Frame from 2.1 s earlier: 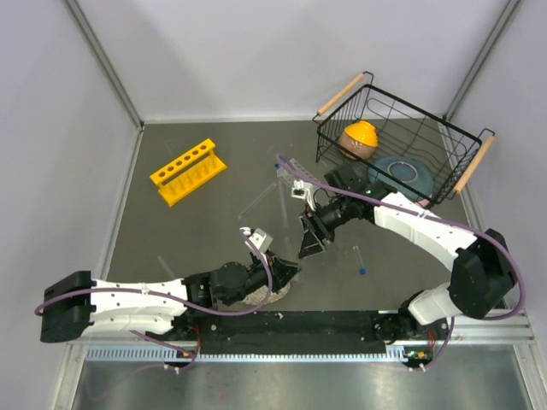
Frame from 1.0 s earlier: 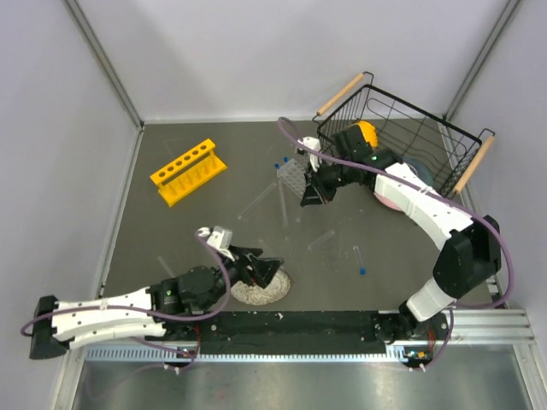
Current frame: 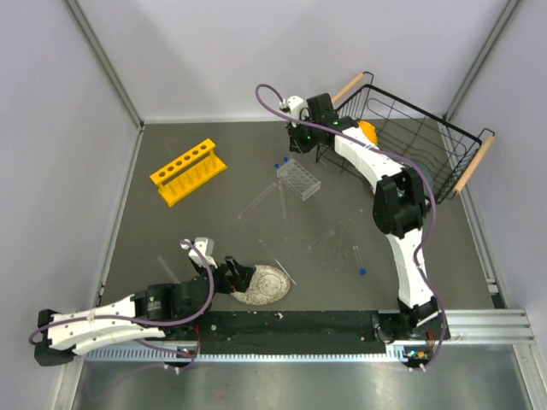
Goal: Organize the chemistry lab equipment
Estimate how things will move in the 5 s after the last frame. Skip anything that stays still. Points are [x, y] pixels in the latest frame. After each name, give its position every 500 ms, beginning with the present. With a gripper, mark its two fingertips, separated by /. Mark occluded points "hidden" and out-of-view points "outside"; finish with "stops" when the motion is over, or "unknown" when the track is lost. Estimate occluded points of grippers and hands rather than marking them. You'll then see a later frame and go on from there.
robot's left gripper: [229, 265]/[253, 267] [229, 264]/[252, 266] [229, 264]/[252, 266] [231, 263]/[255, 265] [236, 267]/[260, 269] [239, 264]/[262, 266] [244, 261]/[270, 265] [254, 261]/[279, 265] [255, 264]/[278, 266] [266, 262]/[286, 260] [287, 260]/[302, 258]
robot's right gripper: [290, 150]/[292, 148] [290, 154]/[292, 153] [289, 159]/[293, 156] [290, 162]/[297, 155] [300, 168]/[309, 157] [335, 235]/[341, 219] [354, 265]/[360, 248] [356, 271]/[363, 256] [359, 265]/[362, 260] [354, 262]/[355, 261] [328, 265]/[328, 262]

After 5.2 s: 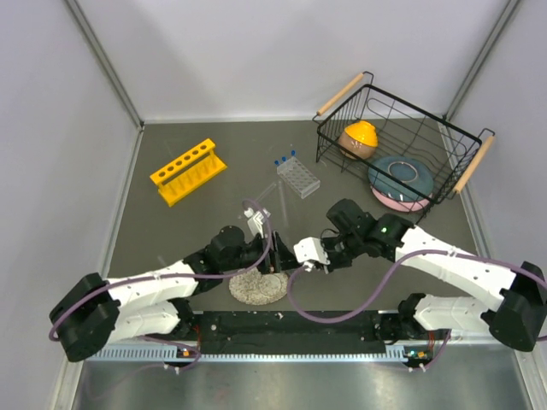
small blue-capped test tube: hidden hidden hidden hidden hidden [284, 237] [281, 235] [277, 232] [281, 218] [292, 181] [295, 167]
robot's left gripper: [294, 266]/[305, 264] [302, 276]/[309, 275] [307, 273]/[309, 273] [306, 275]/[307, 275] [291, 266]/[292, 267] [280, 242]/[281, 244] [279, 238]/[280, 240] [275, 233]/[276, 234] [271, 228]/[281, 237] [233, 232]/[257, 236] [222, 245]/[247, 247]
robot's right gripper: [320, 266]/[319, 263] [316, 267]/[315, 265] [315, 270]/[314, 268] [316, 271]/[314, 265] [314, 262]/[308, 240] [288, 232]/[289, 217] [276, 230]/[279, 225] [276, 229]/[276, 228] [278, 223]/[278, 223] [295, 173]/[296, 172] [295, 161]/[296, 160]

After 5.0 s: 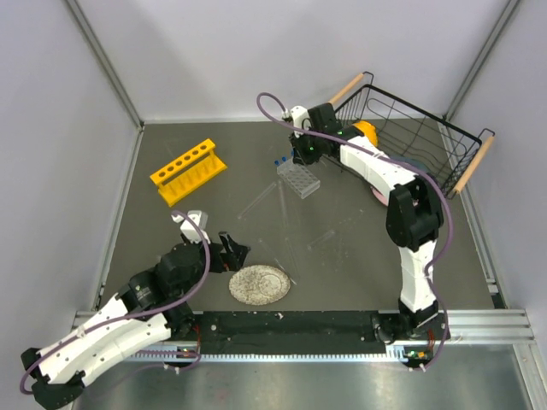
robot's left gripper: [223, 245]/[248, 247] [217, 245]/[242, 245] [217, 246]/[242, 246] [216, 248]/[241, 248] [216, 248]/[241, 248] [216, 249]/[242, 249] [217, 250]/[242, 250] [222, 250]/[247, 251] [232, 252]/[259, 256] [236, 213]/[262, 221] [254, 188]/[266, 195]
robot's right gripper: [295, 161]/[296, 160] [289, 164]/[290, 163] [285, 165]/[286, 164] [285, 165]/[286, 164] [286, 165]/[287, 164] [287, 167]/[288, 166] [288, 175]/[292, 171] [287, 180]/[302, 164] [312, 211]/[324, 183] [329, 245]/[337, 219] [330, 241]/[339, 214]

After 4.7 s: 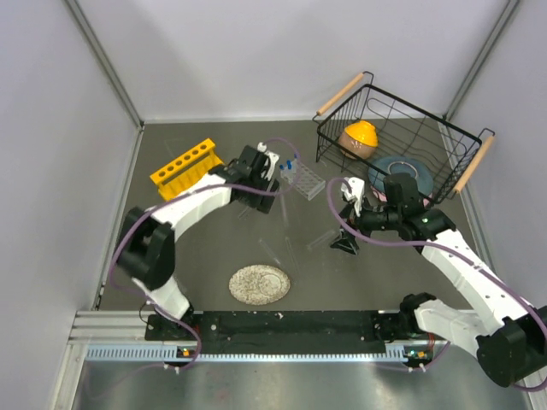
long glass test tube: [257, 201] [257, 201] [257, 201] [239, 186] [216, 166] [217, 148] [215, 144] stops
robot's left gripper: [247, 199]/[267, 208] [256, 190]/[265, 196] [261, 197]/[263, 198] [247, 202]/[250, 204] [218, 151]/[221, 152] [217, 128]/[220, 128] [211, 117]/[214, 117] [209, 120]/[213, 120] [210, 122]/[213, 122] [211, 123]/[214, 124] [213, 113]/[217, 114]

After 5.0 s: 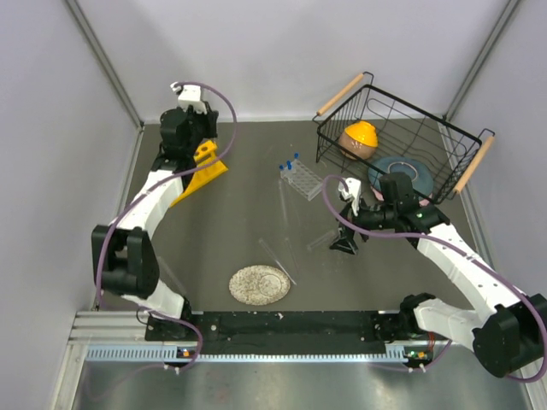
long glass test tube: [212, 139] [253, 181] [269, 202] [281, 220] [281, 231] [282, 234] [278, 233] [273, 231] hidden [200, 143] [201, 143]
robot's left gripper: [212, 112]/[215, 112] [250, 173]/[252, 173] [277, 205]/[278, 206] [277, 207]/[279, 207] [264, 205]/[279, 209] [273, 220]/[281, 221] [277, 223]/[279, 223] [230, 185]/[234, 185] [198, 143]/[201, 142] [194, 125]/[198, 125] [195, 127]/[199, 126]
robot's right gripper: [329, 245]/[336, 219] [313, 237]/[318, 214] [284, 226]/[285, 212] [277, 233]/[277, 231] [281, 244]/[281, 242] [282, 250]/[282, 247] [284, 253]/[283, 245] [308, 228]/[312, 201] [310, 230]/[312, 202] stops

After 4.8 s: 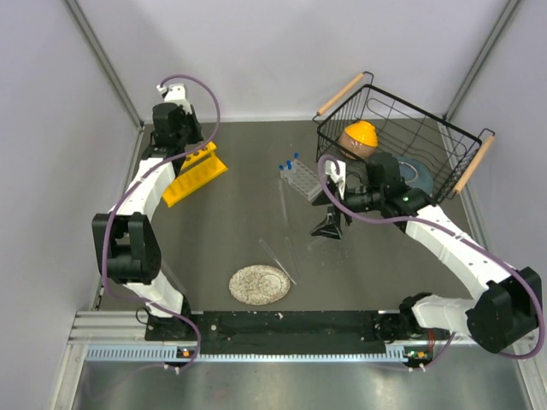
long glass test tube: [201, 143] [203, 143] [204, 143] [205, 146] hidden hidden [209, 153] stops
robot's left gripper: [194, 126]/[198, 126] [197, 127]/[201, 127] [198, 128]/[202, 127] [201, 135]/[204, 135] [206, 144]/[209, 144] [195, 149]/[213, 149] [164, 146]/[195, 142] [190, 211]/[215, 208] [188, 220]/[214, 217] [180, 222]/[208, 219] [179, 222]/[206, 219]
robot's right gripper: [309, 232]/[312, 205] [309, 233]/[312, 205] [309, 233]/[312, 205] [310, 234]/[312, 207] [310, 234]/[312, 207] [310, 233]/[314, 206] [317, 231]/[321, 204] [318, 242]/[322, 216] [288, 232]/[301, 211] [273, 215]/[291, 203] [283, 212]/[288, 209]

